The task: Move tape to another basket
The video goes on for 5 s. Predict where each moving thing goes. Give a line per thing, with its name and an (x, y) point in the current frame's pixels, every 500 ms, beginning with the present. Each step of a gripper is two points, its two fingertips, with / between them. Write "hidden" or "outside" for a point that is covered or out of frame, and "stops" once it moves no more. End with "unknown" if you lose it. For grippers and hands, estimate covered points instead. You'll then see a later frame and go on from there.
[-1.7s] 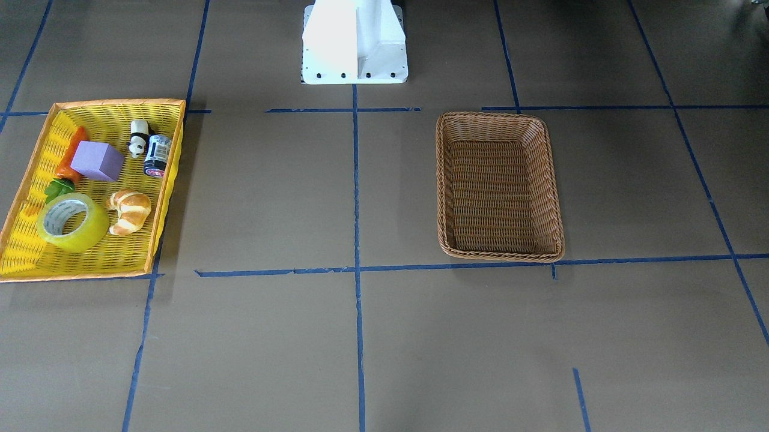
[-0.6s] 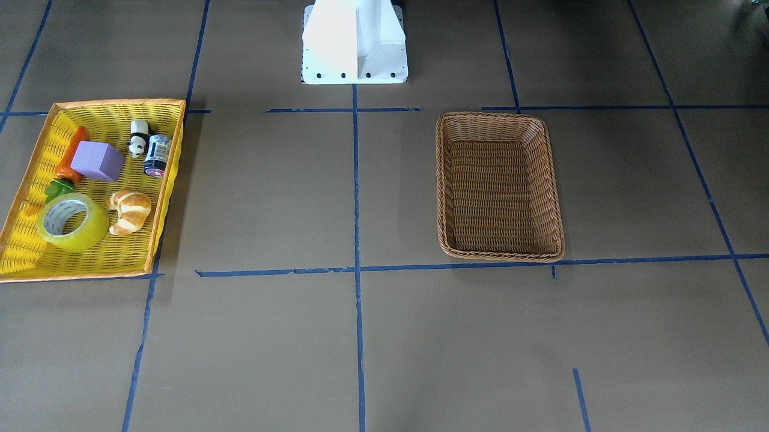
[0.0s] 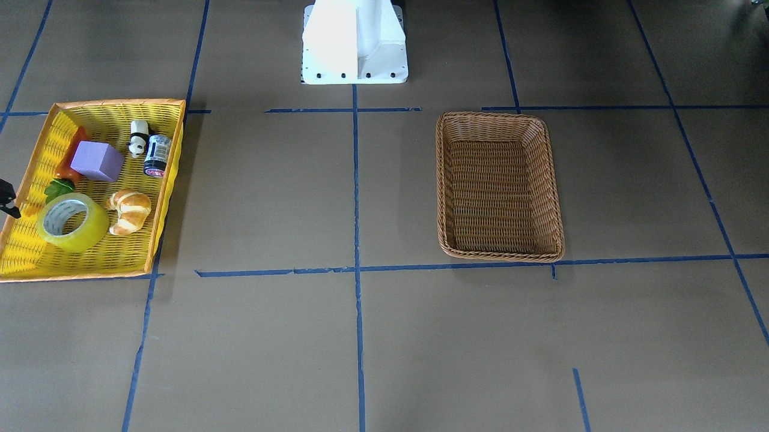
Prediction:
yellow tape roll: (73, 222) (73, 222) (73, 222) (73, 222) (73, 222) (73, 225) (72, 228) (59, 230) (78, 223) (134, 208) (176, 179)
robot's left gripper: outside/(763, 105) outside/(763, 105) outside/(763, 105) outside/(763, 105) outside/(763, 106) outside/(763, 106) outside/(766, 107) outside outside/(767, 138) (719, 164)/(677, 151) (602, 151)/(573, 138)
robot's right gripper: (18, 216)/outside (50, 226)/(1, 251) (60, 230)/(14, 255) (71, 226)/(27, 251) (70, 229)/(31, 251) (61, 238)/(51, 244) (49, 241)/(39, 246) (31, 242)/(21, 246) (57, 233)/(47, 237) (120, 222)/(111, 225) (168, 192)/(161, 197)

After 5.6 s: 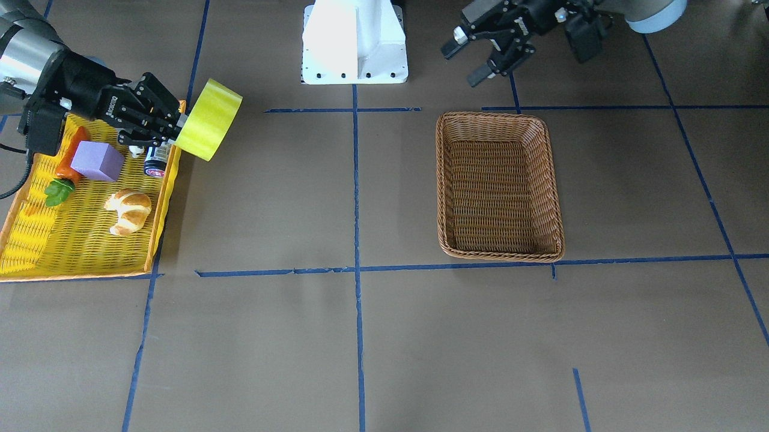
yellow tape roll: (208, 119) (238, 49) (258, 1) hidden hidden hidden hidden hidden hidden hidden hidden
robot's left gripper: (443, 70)/(420, 41) outside outside outside outside outside outside outside outside outside outside
robot's right gripper: (211, 126)/(207, 133) (240, 53)/(238, 63) outside/(271, 3) outside outside outside outside outside outside stops

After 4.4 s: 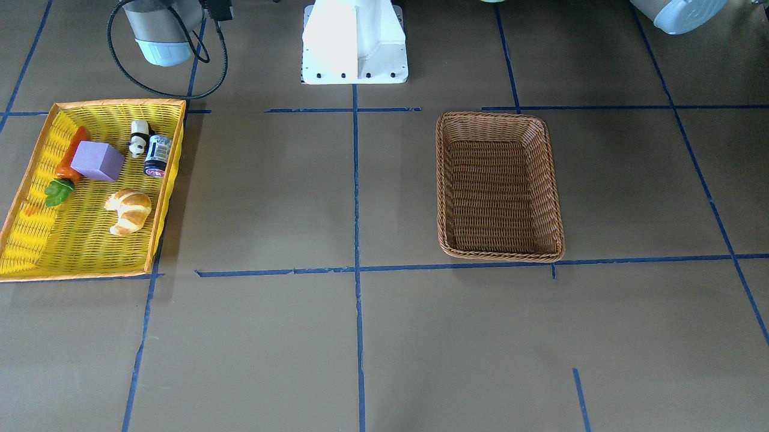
yellow tape roll: hidden hidden hidden hidden hidden hidden (421, 73) (457, 115) (494, 157) (497, 171) (494, 179)
robot's left gripper: outside outside outside outside outside outside (388, 65)/(382, 60) (441, 131)/(433, 129) (471, 167)/(463, 167) (467, 181)/(459, 182) (483, 184)/(453, 182)
robot's right gripper: outside outside outside outside outside outside/(276, 44) (252, 92)/(224, 115) (207, 153)/(165, 163) (127, 170)/(74, 182) (102, 165)/(46, 180) (101, 163)/(45, 178)

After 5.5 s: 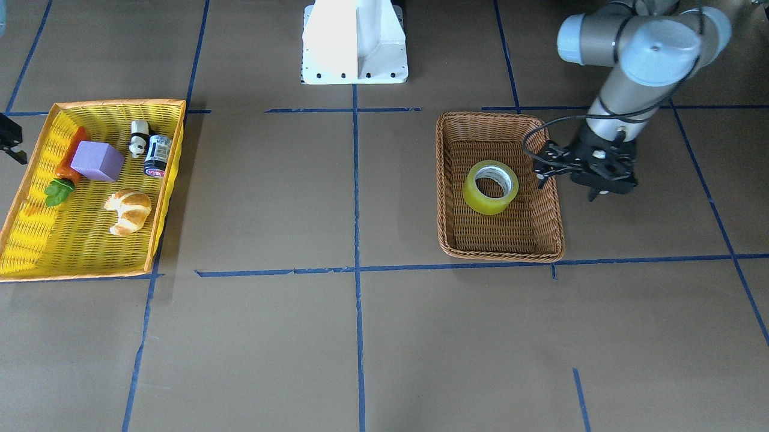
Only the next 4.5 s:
robot's left gripper: (565, 194)/(520, 185) (731, 187)/(677, 173) outside outside outside/(768, 99) stops
robot's right gripper: (34, 163)/outside outside outside outside stops

